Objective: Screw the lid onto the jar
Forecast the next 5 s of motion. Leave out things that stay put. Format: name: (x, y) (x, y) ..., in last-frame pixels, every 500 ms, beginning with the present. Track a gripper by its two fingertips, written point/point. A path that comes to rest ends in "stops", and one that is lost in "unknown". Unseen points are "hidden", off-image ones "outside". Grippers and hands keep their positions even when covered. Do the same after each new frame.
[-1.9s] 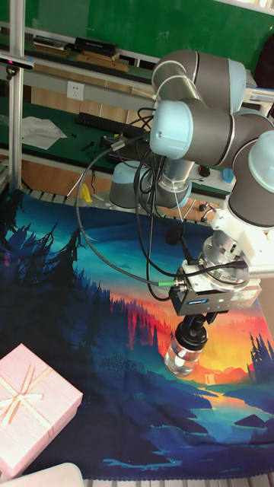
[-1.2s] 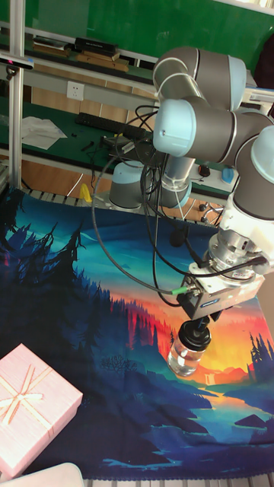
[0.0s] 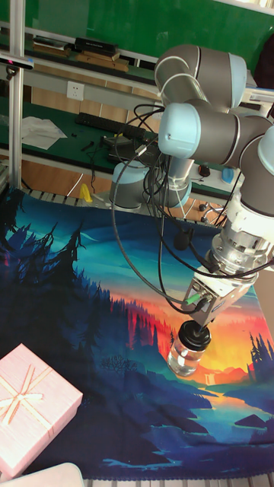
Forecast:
robot gripper: (197, 334)/(208, 322) (197, 334)/(206, 322) (197, 335)/(204, 323) (197, 335)/(203, 323) stops

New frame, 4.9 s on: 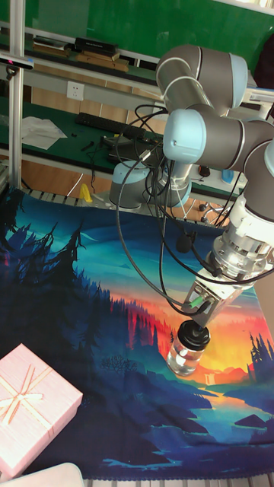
robot gripper: (196, 333)/(202, 324) (196, 333)/(203, 325) (197, 333)/(204, 326) (196, 332)/(204, 326) (195, 332)/(204, 326) (195, 331)/(205, 327) (194, 332)/(205, 328) (194, 332)/(205, 328) (193, 331)/(205, 329) (192, 330)/(205, 330) (190, 330)/(204, 332)

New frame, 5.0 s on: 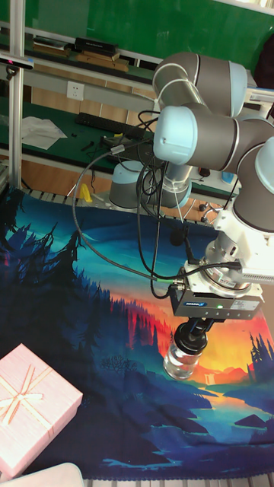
robot gripper: (190, 330)/(204, 332) (193, 332)/(207, 335) (193, 334)/(208, 337) (193, 336)/(208, 339) (194, 336)/(209, 339) (192, 331)/(208, 333) (192, 328)/(207, 330) (192, 328)/(207, 330) (192, 328)/(207, 330) (192, 329)/(207, 330) (193, 331)/(208, 331)

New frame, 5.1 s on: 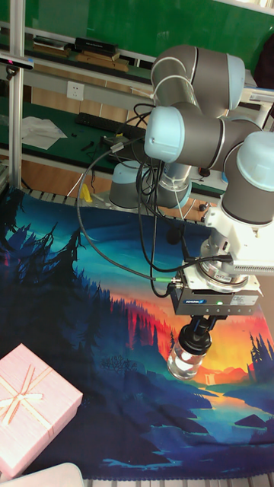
robot gripper: (194, 331)/(208, 331) (192, 328)/(214, 328) (191, 326)/(220, 325) (194, 326)/(223, 322) (202, 331)/(219, 319) (204, 335)/(213, 319) (204, 338)/(211, 320) (203, 340)/(209, 322) (202, 338)/(208, 322) (201, 337)/(206, 321) (199, 335)/(205, 321)

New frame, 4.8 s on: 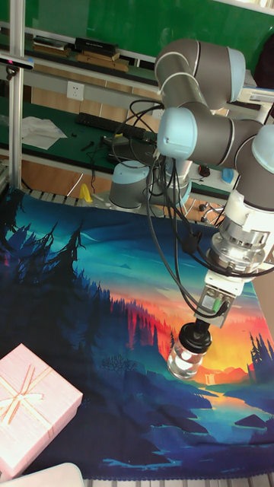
robot gripper: (200, 335)/(205, 321) (198, 334)/(203, 322) (197, 333)/(201, 324) (196, 334)/(200, 325) (196, 335)/(199, 326) (196, 336)/(199, 327) stops

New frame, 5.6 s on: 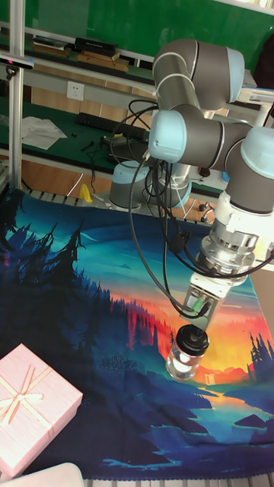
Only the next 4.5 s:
robot gripper: (194, 337)/(200, 328) (194, 337)/(201, 329) (194, 337)/(202, 329) (195, 336)/(205, 329) (195, 335)/(205, 329) (195, 334)/(206, 329) (195, 333)/(207, 329) (195, 333)/(207, 329) (194, 332)/(208, 330) (194, 331)/(209, 332)

